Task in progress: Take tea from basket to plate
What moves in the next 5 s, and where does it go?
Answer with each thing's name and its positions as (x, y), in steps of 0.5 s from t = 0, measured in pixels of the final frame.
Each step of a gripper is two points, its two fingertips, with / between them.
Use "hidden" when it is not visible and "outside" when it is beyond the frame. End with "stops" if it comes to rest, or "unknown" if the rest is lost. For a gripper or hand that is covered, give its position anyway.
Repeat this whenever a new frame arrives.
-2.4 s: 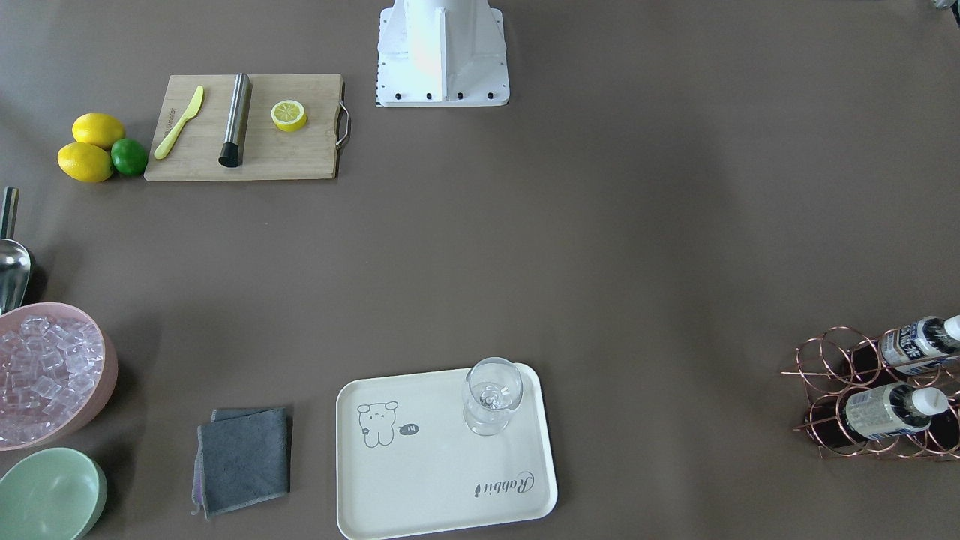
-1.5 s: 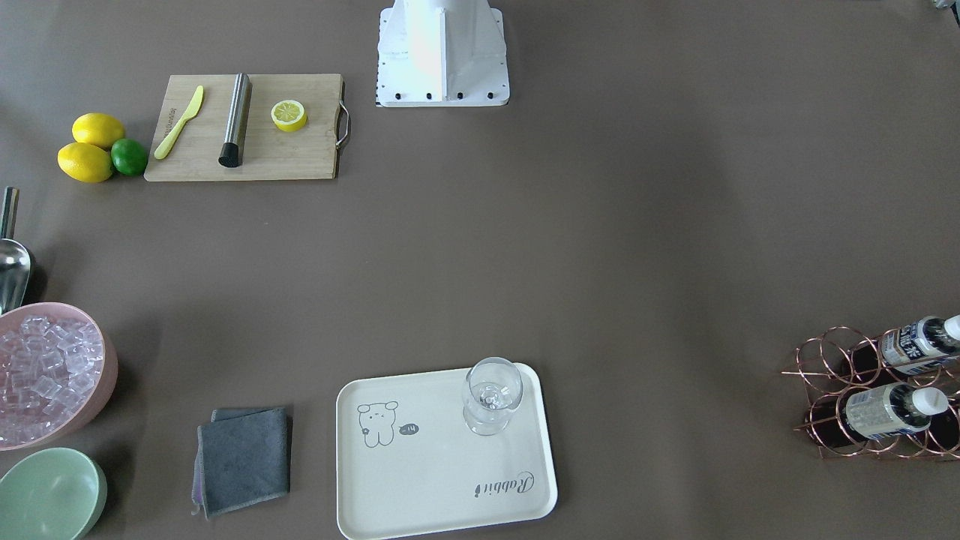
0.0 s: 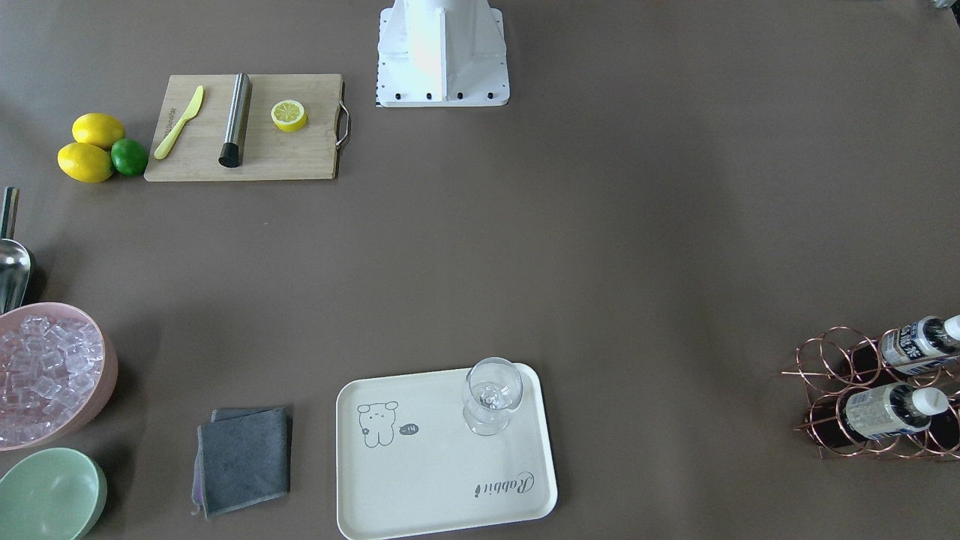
copper wire basket: (894, 393) (894, 393) (894, 393) (894, 393) (894, 393) (894, 393) (894, 393) (894, 393) (901, 379) (840, 330) (743, 265)
white-capped tea bottle: (878, 413) (878, 413) (878, 413) (878, 413) (878, 413) (878, 413) (878, 413) (878, 413) (892, 408) (823, 365) (712, 302)
white-capped tea bottle: (909, 349) (909, 349) (909, 349) (909, 349) (909, 349) (909, 349) (909, 349) (909, 349) (919, 342) (852, 294) (745, 228)
white-capped tea bottle: (957, 424) (957, 424) (957, 424) (957, 424) (957, 424) (957, 424) (957, 424) (957, 424) hidden hidden (806, 267)
robot's left gripper: outside outside outside outside outside outside outside outside outside outside (843, 165)/(854, 181)
robot's right gripper: outside outside outside outside outside (45, 246)/outside (93, 259)/(30, 298) (130, 264)/(70, 306) stops

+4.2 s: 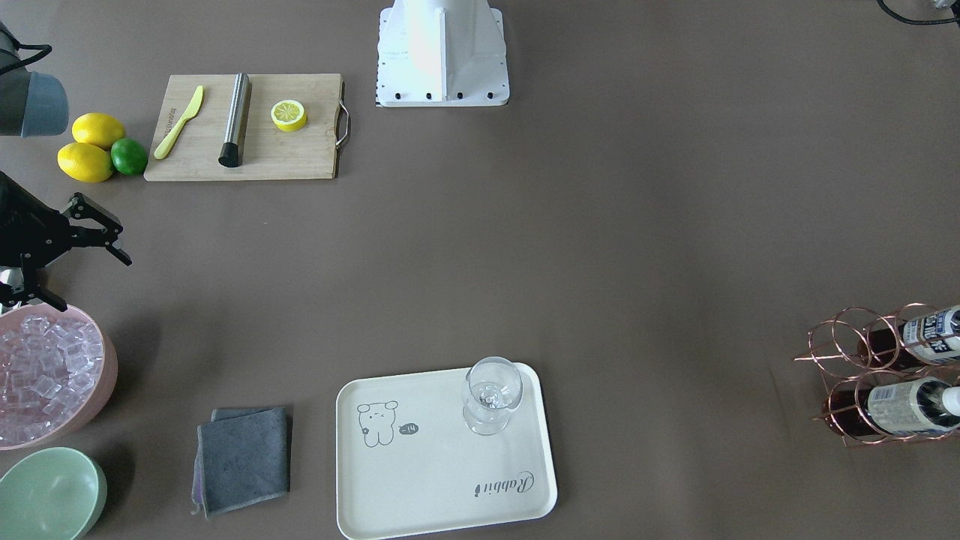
copper wire basket: (905, 374) (808, 309) (712, 249) (623, 225) (546, 207) (510, 209) (474, 210) (467, 204) stops
white-capped tea bottle: (898, 407) (787, 344) (677, 286) (578, 258) (494, 236) (457, 234) (421, 231) stops
white-capped tea bottle: (924, 339) (817, 273) (712, 212) (621, 190) (544, 175) (511, 177) (477, 180) (469, 175) stops
white-capped tea bottle: hidden hidden (794, 264) (697, 242) (615, 226) (576, 230) (537, 233) (526, 226) stops
robot's left gripper: outside outside (789, 146)/(800, 161) (649, 104)/(657, 119) (557, 107)/(562, 121) (495, 112)/(497, 125) (476, 116)/(478, 129) (473, 141)/(474, 155) stops
robot's right gripper: (128, 265)/(68, 307) (125, 264)/(65, 306) (124, 263)/(64, 305) (121, 262)/(62, 303) (121, 261)/(62, 303) (121, 261)/(62, 303) (120, 261)/(61, 302) (120, 261)/(61, 303) (118, 268)/(57, 310) (125, 255)/(63, 300) (159, 221)/(100, 271)

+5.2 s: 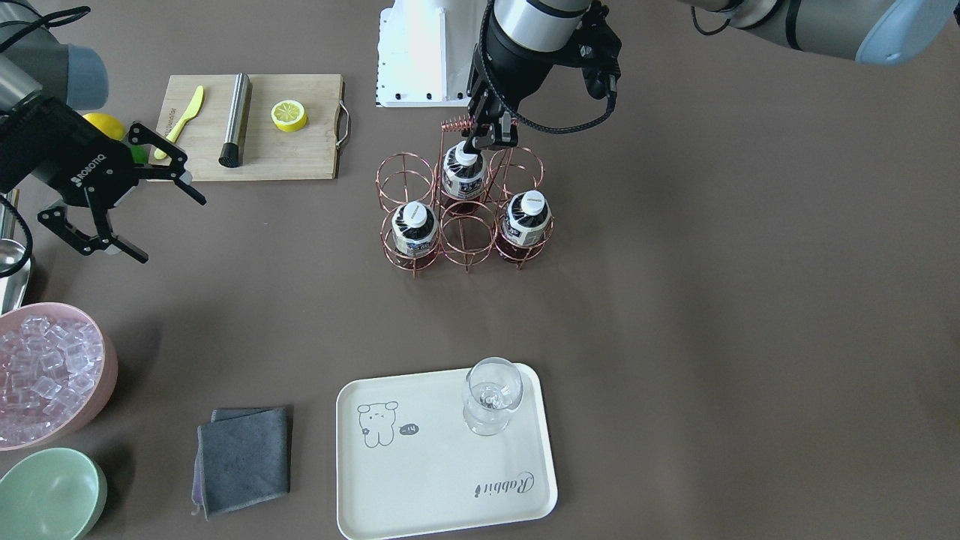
robot's right gripper: (204, 204)/(150, 257) (310, 181)/(262, 236) (391, 160)/(348, 211) (410, 165)/(366, 213) (411, 189)/(367, 232) (423, 195)/(381, 236) (431, 189)/(393, 226) (426, 190)/(399, 218) (424, 191)/(399, 217) (416, 197)/(396, 218) (409, 195)/(393, 212)

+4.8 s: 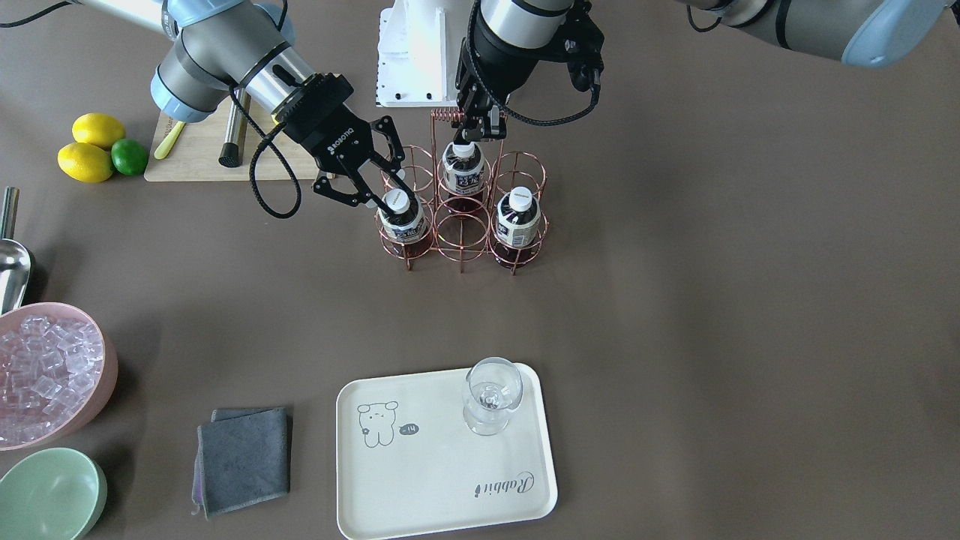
copper wire basket: (462, 202) (463, 207) (463, 211) (479, 217) (498, 223) (517, 229) (625, 259) (744, 292) (863, 325) (907, 371) (933, 403)
white-capped tea bottle: (402, 222) (394, 220) (385, 218) (359, 259) (330, 308) (300, 356) (323, 382) (353, 406) (382, 429) stops
white-capped tea bottle: (463, 175) (460, 179) (457, 182) (474, 188) (495, 193) (517, 199) (630, 228) (754, 259) (878, 291) (916, 336) (938, 370)
white-capped tea bottle: (518, 225) (519, 224) (520, 224) (541, 232) (566, 242) (590, 252) (700, 287) (821, 325) (941, 362) hidden hidden
robot's left gripper: (458, 131)/(460, 145) (458, 131)/(460, 145) (458, 132)/(460, 146) (458, 133)/(461, 146) (474, 136)/(477, 150) (549, 130)/(554, 144) (689, 156)/(696, 172) (828, 205)/(835, 221) outside outside outside
robot's right gripper: (411, 198)/(395, 215) (404, 190)/(387, 208) (379, 180)/(360, 200) (330, 171)/(307, 193) (289, 214)/(262, 235) (279, 317)/(248, 336) (311, 412)/(278, 429) (373, 412)/(343, 427) (385, 409)/(356, 422) stops

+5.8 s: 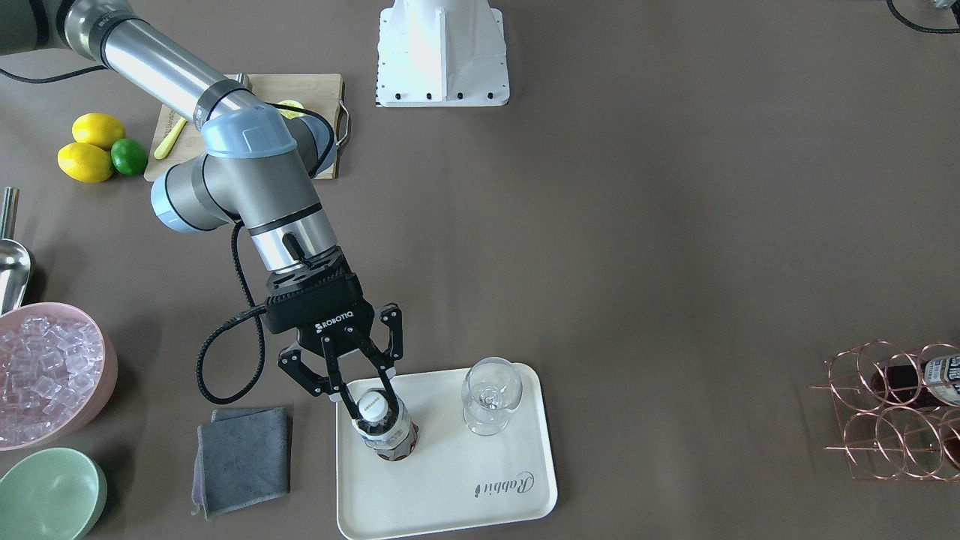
copper wire basket: (930, 409) (919, 408) (909, 406) (892, 407) (871, 409) stops
white-capped tea bottle: (933, 380) (924, 378) (916, 376) (900, 376) (880, 376) stops
white-capped tea bottle: hidden hidden (957, 444) (948, 443) (933, 441) stops
robot's right gripper: (388, 401)/(360, 414) (406, 380)/(335, 413) (392, 379)/(319, 414) (286, 370)/(214, 408) (158, 343)/(95, 377) (57, 333)/outside outside outside outside outside outside

